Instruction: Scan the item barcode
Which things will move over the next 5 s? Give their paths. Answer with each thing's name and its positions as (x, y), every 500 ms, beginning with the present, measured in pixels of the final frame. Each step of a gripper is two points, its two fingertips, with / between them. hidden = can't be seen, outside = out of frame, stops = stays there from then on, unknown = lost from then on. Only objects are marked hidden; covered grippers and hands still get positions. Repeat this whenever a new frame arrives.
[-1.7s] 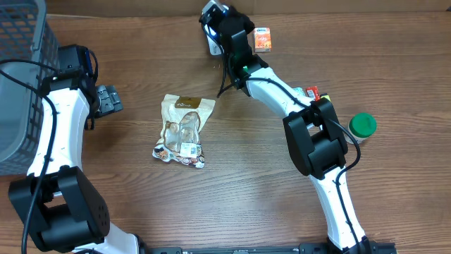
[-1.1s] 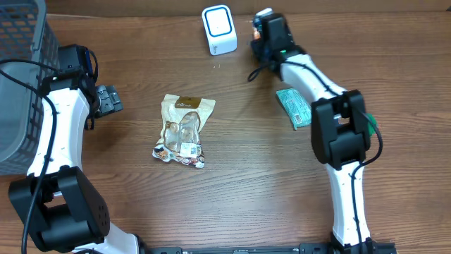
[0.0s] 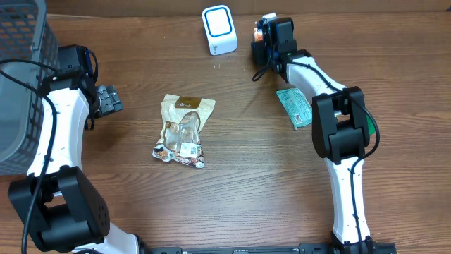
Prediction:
small orange packet: (262, 38) (272, 36) (276, 62) (276, 107) (276, 133) hidden hidden (276, 133) stops
beige snack pouch: (183, 131) (183, 131) (183, 131) (183, 131) (183, 131) (183, 131) (188, 135) (198, 143) stops
robot's right gripper: (256, 46)/(272, 40) (264, 49)/(272, 47) (286, 94)/(297, 91) (261, 103)/(282, 99) (190, 117)/(209, 110) (182, 104)/(206, 89) (195, 119)/(206, 112) (206, 134)/(225, 130) (204, 133)/(223, 120) (206, 144)/(223, 133) (208, 146)/(223, 137)

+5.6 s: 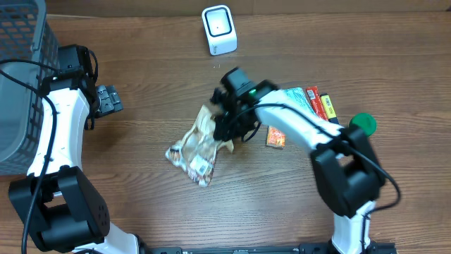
beige snack pouch: (199, 146) (209, 124) (216, 74) (219, 3) hidden (229, 1) (243, 1) (238, 1) (226, 1) (212, 2) (211, 10)
robot's right gripper: (218, 135)/(222, 133) (235, 116)/(238, 115) (238, 77)/(242, 74) outside outside outside outside (245, 9)/(250, 7) (226, 11)/(231, 9) (218, 19)/(223, 17) (225, 22)/(230, 19)

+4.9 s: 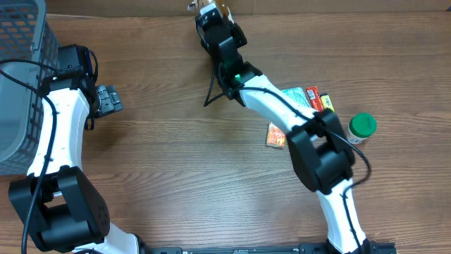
beige snack pouch: (211, 4) (233, 74) (264, 117) (274, 119) stops
robot's right gripper: (222, 21)/(226, 18) (249, 78)/(254, 74) (281, 114)/(291, 108) (280, 114)/(310, 100) (280, 114)/(310, 100) (280, 114)/(310, 100) (280, 114)/(310, 100) (284, 103)/(318, 88) (305, 96)/(349, 79) (349, 130)/(410, 113) (358, 169)/(419, 151)

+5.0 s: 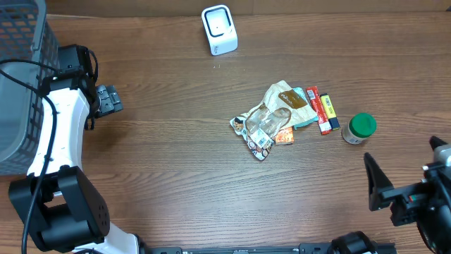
robot's left gripper: (78, 118)/(113, 106) (78, 118)/(113, 106) (78, 118)/(113, 106) (78, 118)/(113, 106) (78, 118)/(113, 106) (78, 118)/(113, 106) (78, 118)/(113, 106) (78, 118)/(113, 106) (78, 118)/(113, 106) (63, 104)/(102, 90) (25, 110)/(74, 87)
robot's right gripper: (360, 169)/(421, 151) (338, 179)/(390, 161) (325, 158)/(377, 142) (313, 147)/(352, 135) (305, 151)/(341, 142) stops

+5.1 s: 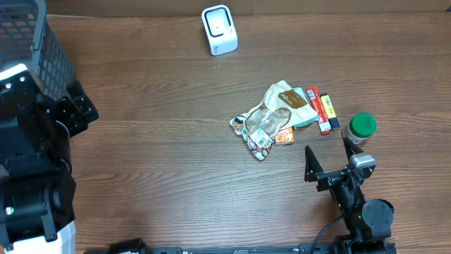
robot's left gripper: (26, 110)/(75, 88) (52, 134)/(99, 116) (71, 182)/(115, 165) (74, 165)/(117, 151) (53, 154)/(113, 161) (91, 137)/(135, 138) (116, 150)/(152, 147) stops

